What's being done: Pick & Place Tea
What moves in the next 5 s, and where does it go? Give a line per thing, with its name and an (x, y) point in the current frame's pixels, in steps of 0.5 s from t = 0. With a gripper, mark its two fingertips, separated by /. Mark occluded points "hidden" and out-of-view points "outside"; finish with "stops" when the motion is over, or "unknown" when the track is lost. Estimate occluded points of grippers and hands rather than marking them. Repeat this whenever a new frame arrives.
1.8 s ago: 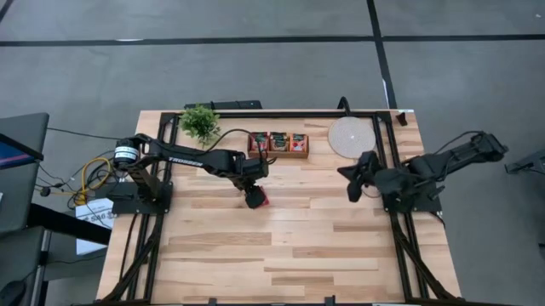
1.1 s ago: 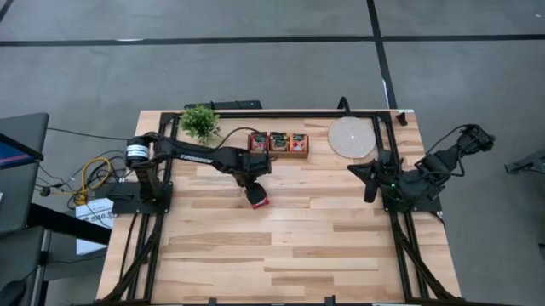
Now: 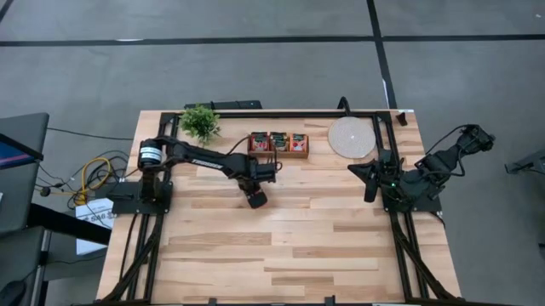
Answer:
red tea packet: (258, 197) hidden hidden hidden hidden hidden hidden hidden hidden (259, 138) (259, 138)
robot's left gripper: (250, 189)/(251, 190) (253, 163)/(253, 163) (255, 136)/(255, 136) (258, 138)/(258, 138) (258, 136)/(258, 136) (260, 138)/(260, 138) (259, 140)/(259, 140) (258, 142)/(258, 142) (258, 139)/(259, 145) (245, 133)/(248, 140) (223, 155)/(228, 161)

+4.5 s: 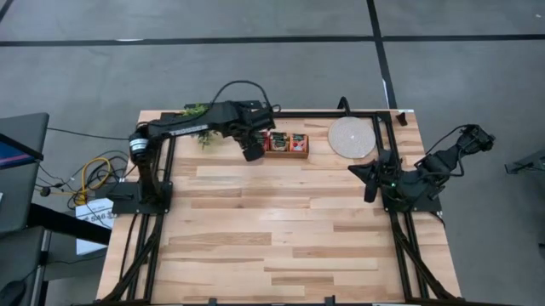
robot's left gripper: (245, 133)/(248, 140) (223, 155)/(228, 161) (217, 180)/(219, 185) (222, 190)/(222, 195) (220, 192)/(220, 197) (218, 190)/(218, 195) (216, 193)/(215, 198) stops
robot's right gripper: (348, 168)/(348, 168) (355, 167)/(355, 167) (356, 184)/(356, 184) (349, 202)/(349, 202) (340, 186)/(340, 186) (321, 184)/(321, 184) (276, 159)/(276, 159) (269, 148)/(269, 148) (278, 143)/(278, 143) (278, 138)/(278, 138) (263, 134)/(263, 134)

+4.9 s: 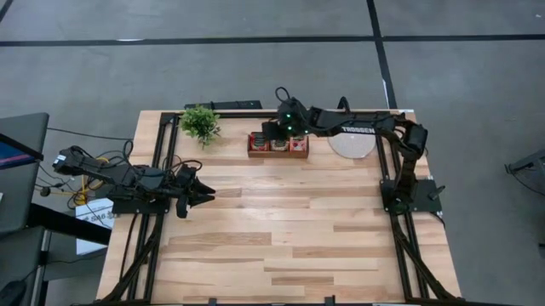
robot's left gripper: (216, 193)/(215, 198) (216, 193)/(215, 198) (215, 193)/(214, 199) (215, 193)/(214, 199) (215, 193)/(214, 199) (215, 194)/(214, 199) (215, 194)/(214, 200) (215, 196)/(214, 201) (215, 191)/(212, 196) (214, 190)/(211, 195) (200, 192)/(195, 199)
robot's right gripper: (267, 134)/(267, 134) (280, 132)/(280, 132) (275, 139)/(275, 139) (276, 137)/(276, 137) (276, 139)/(276, 139) (271, 146)/(271, 146) (282, 129)/(282, 129) (327, 123)/(327, 123) (340, 164)/(340, 164) (356, 185)/(356, 185) (347, 191)/(347, 191)

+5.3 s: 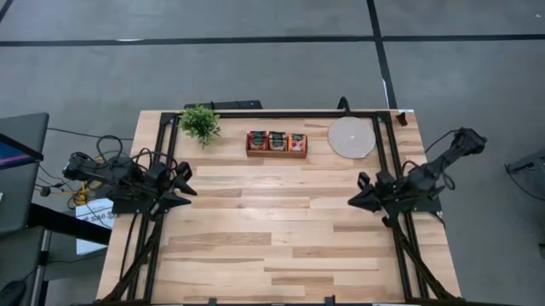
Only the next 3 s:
robot's left gripper: (196, 195)/(191, 202) (193, 196)/(187, 204) (202, 199)/(197, 206) (209, 198)/(206, 205) (212, 196)/(209, 203) stops
robot's right gripper: (348, 203)/(348, 203) (359, 211)/(359, 211) (353, 202)/(353, 202) stops

